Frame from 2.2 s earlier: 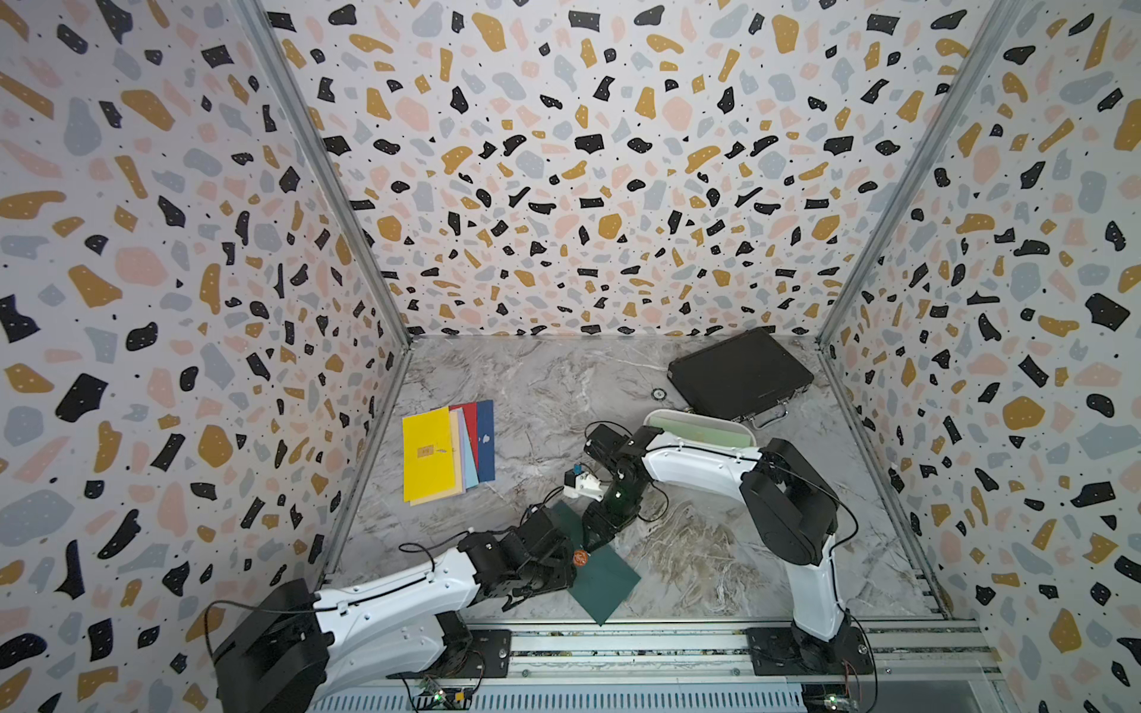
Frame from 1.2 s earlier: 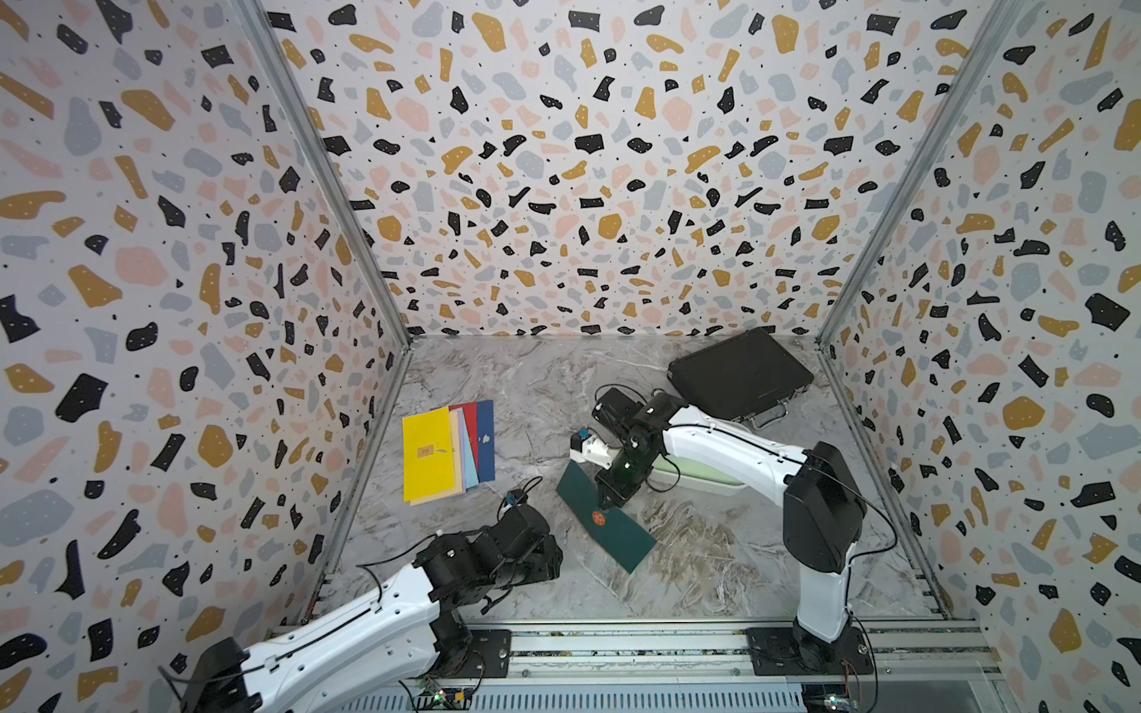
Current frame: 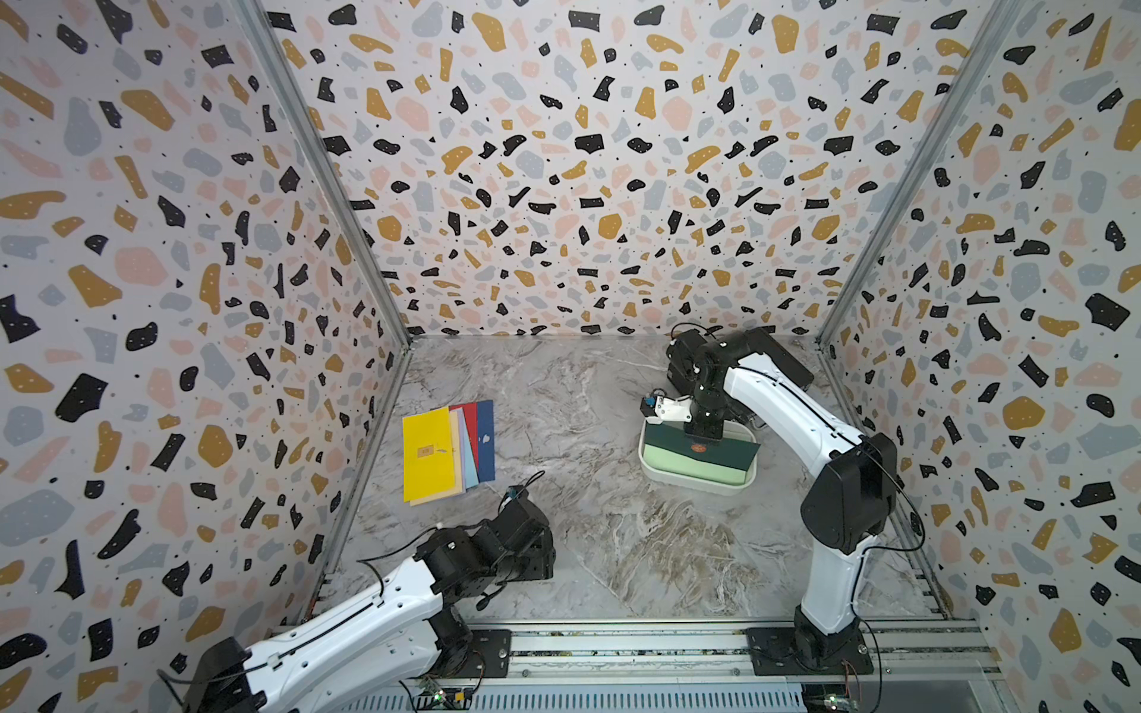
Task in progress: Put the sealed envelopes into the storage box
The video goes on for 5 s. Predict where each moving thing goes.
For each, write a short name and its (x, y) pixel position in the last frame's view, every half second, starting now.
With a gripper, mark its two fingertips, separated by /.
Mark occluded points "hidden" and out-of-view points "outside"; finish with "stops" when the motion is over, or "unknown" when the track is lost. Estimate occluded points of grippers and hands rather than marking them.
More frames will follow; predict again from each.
yellow envelope: (430, 455) (430, 455) (430, 455) (430, 455) (430, 455) (433, 455) (446, 461) (487, 487) (537, 518) (546, 526) (546, 525)
tan envelope: (437, 455) (437, 455) (437, 455) (437, 455) (437, 455) (437, 455) hidden hidden hidden (544, 526) (544, 525)
light blue envelope: (449, 449) (449, 449) (449, 449) (449, 449) hidden (449, 449) (456, 453) (497, 474) (546, 504) (553, 513) (553, 513)
red envelope: (456, 444) (456, 444) (456, 444) (456, 444) (456, 444) (456, 444) (463, 447) (472, 451) hidden (556, 506) (556, 506)
navy blue envelope: (471, 442) (471, 442) (471, 442) (471, 442) hidden (471, 442) (476, 445) (513, 463) (563, 492) (572, 503) (572, 503)
robot's left gripper: (525, 555)/(556, 552) (526, 555)/(557, 552) (525, 556)/(557, 553) (508, 506)/(540, 496) (453, 445)/(481, 427) (447, 449)/(471, 434) (463, 461)/(486, 447) (500, 475)/(521, 465) (568, 537)/(596, 530) (517, 524)/(543, 512) (519, 534)/(536, 526)
robot's right gripper: (699, 440)/(699, 439) (697, 447)/(697, 447) (695, 445)/(697, 433) (706, 396)/(725, 381) (680, 455)/(703, 451) (679, 456)/(703, 448) (681, 454)/(705, 444) (685, 458)/(709, 448) (686, 463)/(710, 454) (650, 495)/(667, 494) (579, 503)/(591, 503)

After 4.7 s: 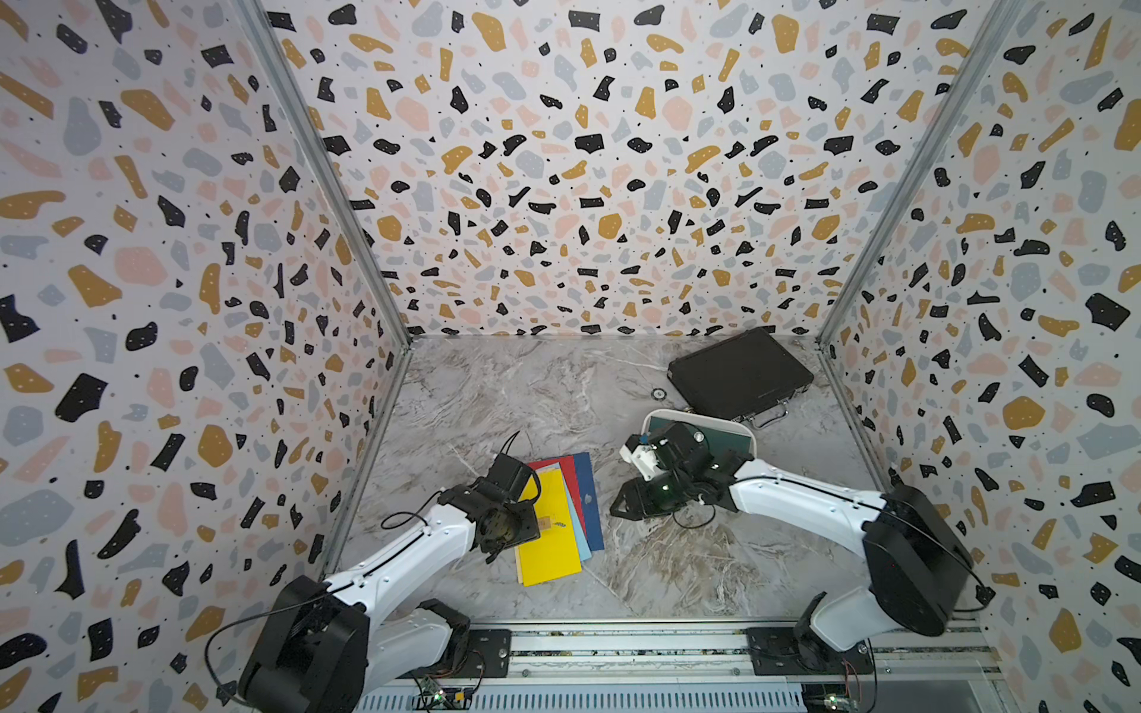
robot's left gripper: (513, 534)/(535, 525) (520, 531)/(536, 524) (524, 529)/(539, 521) (527, 528)/(542, 520) (536, 524)/(550, 517) stops
robot's right gripper: (612, 510)/(628, 509) (568, 502)/(578, 502) (566, 510)/(576, 511) (564, 506)/(572, 507) (569, 507)/(579, 507) (574, 502)/(585, 501) (574, 495)/(586, 493) (575, 500)/(586, 498) (573, 503)/(584, 501) (567, 494)/(576, 492) (567, 495)/(569, 494)

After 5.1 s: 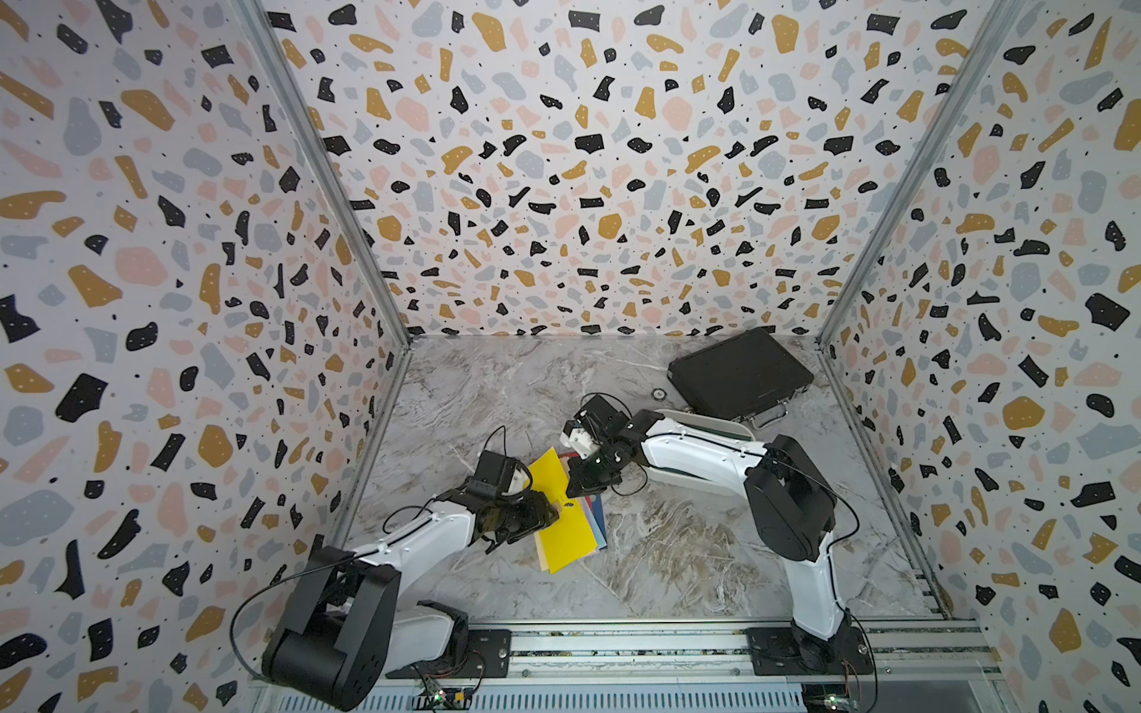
yellow envelope: (560, 510) (578, 458) (701, 415) (705, 439) (701, 449) stops
robot's right gripper: (568, 495)/(568, 495) (588, 447)/(589, 447) (705, 408)/(705, 408) (703, 429)/(703, 429) (701, 437)/(701, 437) (704, 438)/(706, 428) (671, 429)/(679, 426) (579, 491)/(588, 489) stops

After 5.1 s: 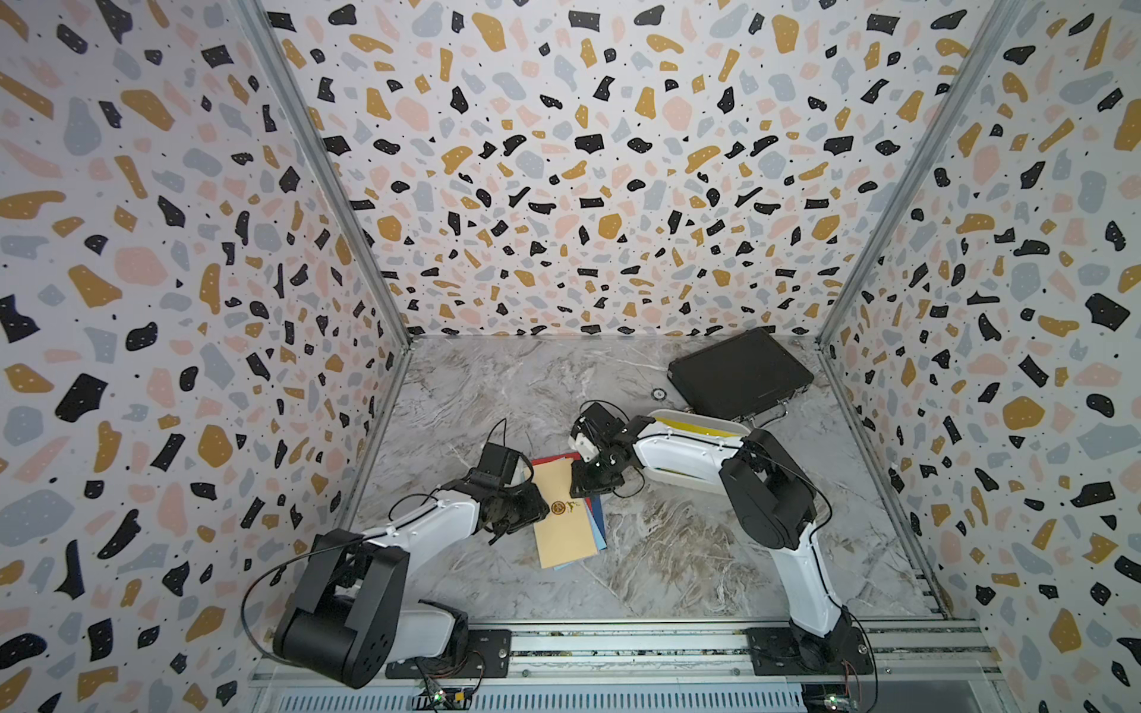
tan envelope: (560, 513) (560, 513) (560, 517) (559, 515) (561, 506) (567, 487) (631, 430) (713, 430) (700, 445) stops
robot's left gripper: (534, 514)/(548, 507) (534, 515)/(547, 509) (532, 520)/(545, 514) (532, 520)/(545, 514) (533, 520)/(546, 514) (521, 520)/(545, 509) (510, 522)/(535, 511) stops
robot's right gripper: (571, 496)/(582, 494) (570, 496)/(581, 495) (567, 497)/(577, 497) (565, 491)/(575, 491) (561, 501)/(569, 501) (565, 484)/(565, 484) (637, 424)/(638, 424) (711, 425)/(711, 425) (698, 438)/(698, 437) (698, 442)/(698, 439) (699, 439)/(703, 428)

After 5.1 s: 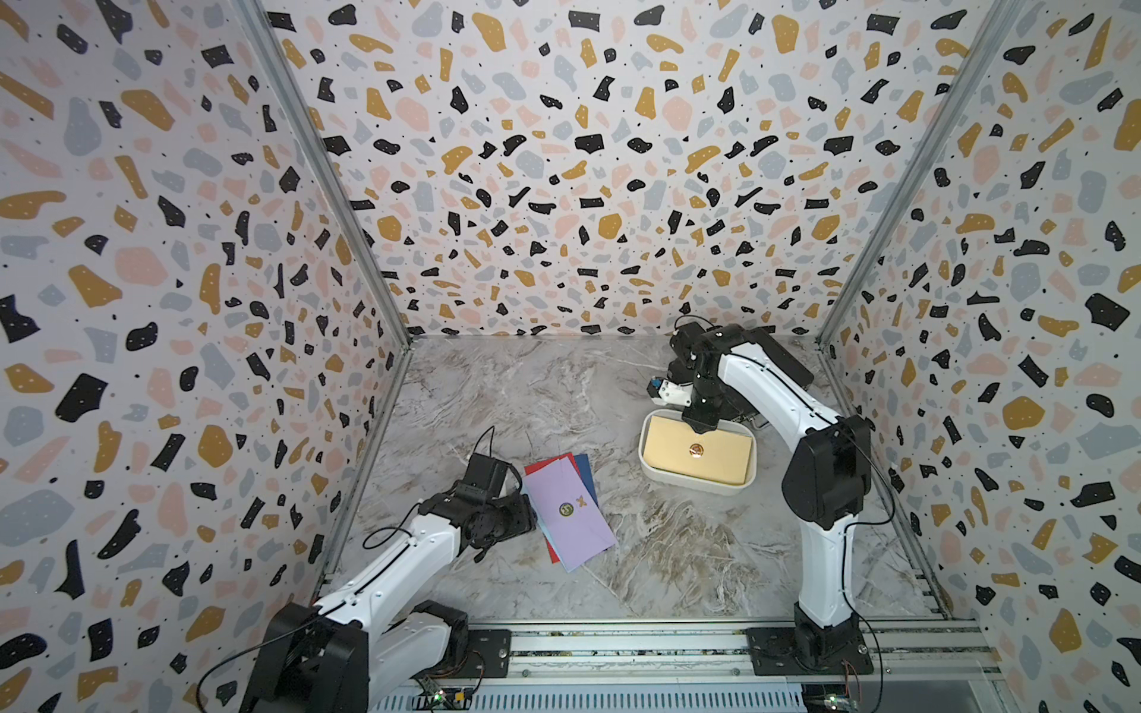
lavender envelope: (569, 513) (569, 513) (569, 513) (570, 513) (573, 512) (573, 511) (571, 511) (569, 510) (570, 509) (602, 473) (673, 408)
robot's left gripper: (511, 525)/(536, 515) (511, 526)/(537, 515) (525, 521)/(541, 513) (537, 518)/(549, 512) (541, 514)/(552, 509) (541, 514)/(552, 509) (541, 514)/(552, 509) (541, 514)/(552, 509) (541, 514)/(552, 509) (519, 513)/(542, 503) (506, 521)/(531, 510)
robot's right gripper: (700, 432)/(704, 420) (711, 391)/(739, 374) (619, 456)/(639, 452) (586, 487)/(603, 483) (582, 496)/(597, 493) (582, 498)/(596, 495) (578, 501)/(592, 499) (576, 497)/(588, 496) (566, 497)/(575, 497) (579, 473)/(579, 473) (686, 407)/(686, 406)

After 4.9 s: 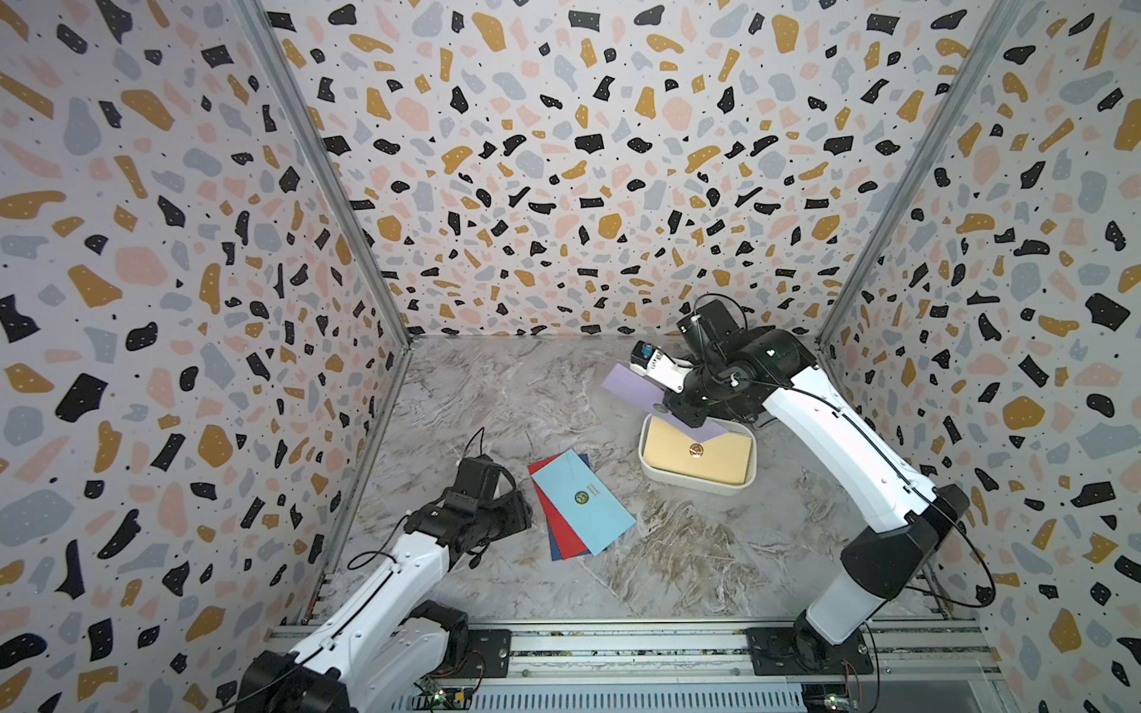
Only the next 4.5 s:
lavender envelope: (665, 403) (704, 428) (701, 447) stops
robot's left gripper: (506, 519)/(531, 508) (506, 523)/(531, 513) (508, 521)/(531, 512) (507, 522)/(532, 512) (507, 522)/(532, 512) (507, 522)/(532, 512) (507, 522)/(532, 512) (527, 520)/(545, 512) (545, 514)/(558, 508) (556, 508)/(567, 503)
robot's right gripper: (664, 404)/(665, 403) (702, 424)/(702, 424) (702, 443)/(702, 443) (699, 448)/(700, 440) (703, 442)/(703, 442) (705, 442)/(707, 437) (707, 426)/(714, 413) (632, 428)/(642, 424) (597, 484)/(610, 478) (594, 490)/(606, 484)

